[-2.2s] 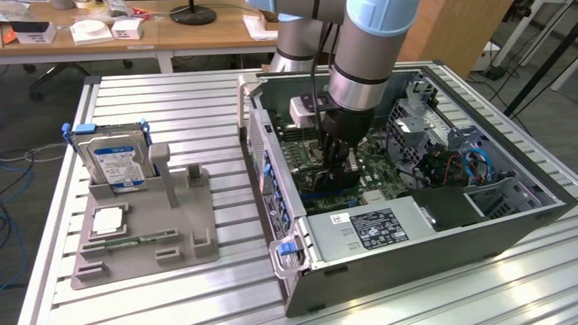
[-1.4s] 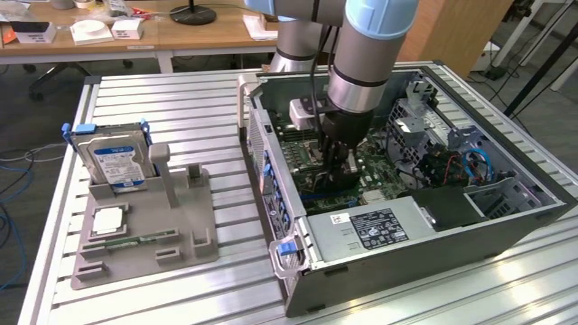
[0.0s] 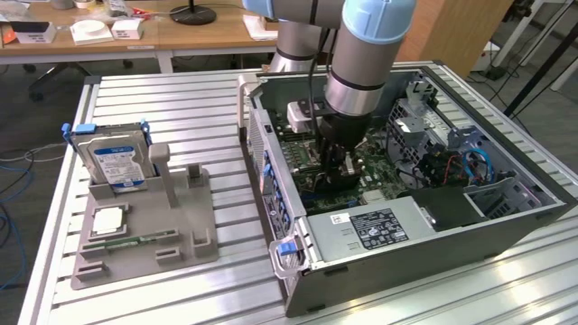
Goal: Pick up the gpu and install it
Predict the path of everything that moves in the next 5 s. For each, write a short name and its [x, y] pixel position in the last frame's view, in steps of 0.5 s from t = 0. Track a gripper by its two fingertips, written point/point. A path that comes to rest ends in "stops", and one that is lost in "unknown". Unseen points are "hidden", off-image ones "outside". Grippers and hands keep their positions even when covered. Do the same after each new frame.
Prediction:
gripper: [323, 179]/[326, 186] [323, 177]/[328, 189] [324, 170]/[330, 183] [326, 165]/[332, 178] [326, 167]/[331, 176] [328, 171]/[329, 172] stops

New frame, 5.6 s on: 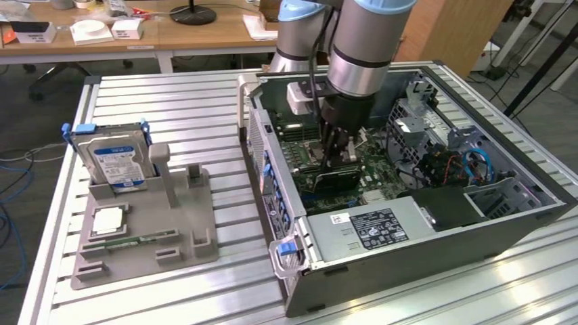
gripper: [326, 171]/[326, 172] [322, 171]/[322, 172] [317, 172]/[317, 172] [313, 172]/[313, 172] [310, 171]/[310, 171] [308, 168]/[308, 169] [305, 167]/[305, 167] [303, 166]/[303, 166] [299, 166]/[299, 166] [294, 166]/[294, 167] [291, 167]/[291, 167]

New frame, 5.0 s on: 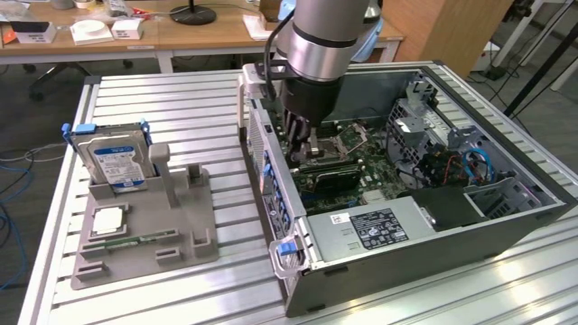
gripper: [291, 167]/[291, 167] [289, 167]/[290, 167] [290, 168]/[290, 168] [289, 168]/[290, 168] [288, 169]/[288, 169] [287, 170]/[287, 171] [287, 173]/[287, 173] [291, 172]/[291, 172] [302, 169]/[302, 169] [314, 166]/[314, 166] [325, 165]/[325, 165]

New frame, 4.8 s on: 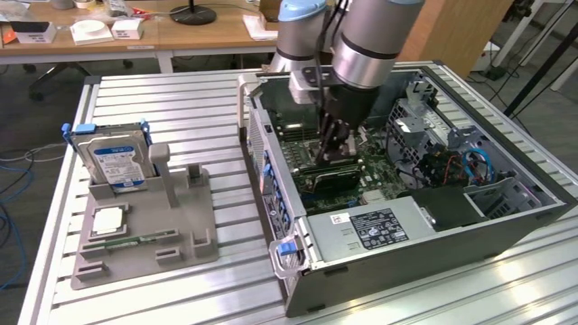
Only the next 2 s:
gripper: [321, 165]/[321, 165] [330, 165]/[330, 165] [336, 167]/[336, 167] [339, 169]/[340, 169] [339, 170]/[339, 170]

